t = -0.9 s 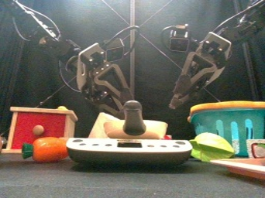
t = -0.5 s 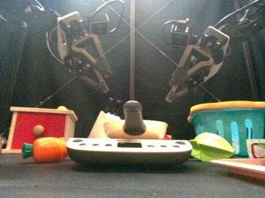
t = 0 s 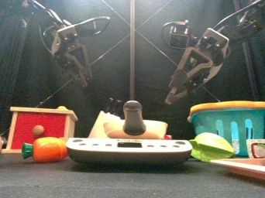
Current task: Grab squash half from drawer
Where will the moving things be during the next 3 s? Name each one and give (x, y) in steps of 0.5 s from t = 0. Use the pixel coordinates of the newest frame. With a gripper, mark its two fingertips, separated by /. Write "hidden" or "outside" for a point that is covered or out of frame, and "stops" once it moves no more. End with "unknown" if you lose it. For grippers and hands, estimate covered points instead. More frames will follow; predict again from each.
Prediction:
left gripper: (90, 79)/(85, 86) (78, 93)/(66, 95) (74, 104)/(58, 105) (72, 115)/(54, 115) (73, 118)/(53, 118) (72, 119)/(54, 119) (70, 119)/(54, 120)
right gripper: (166, 103)/(170, 104) (165, 107)/(168, 109) (164, 109)/(167, 111) (163, 110)/(167, 112) stops

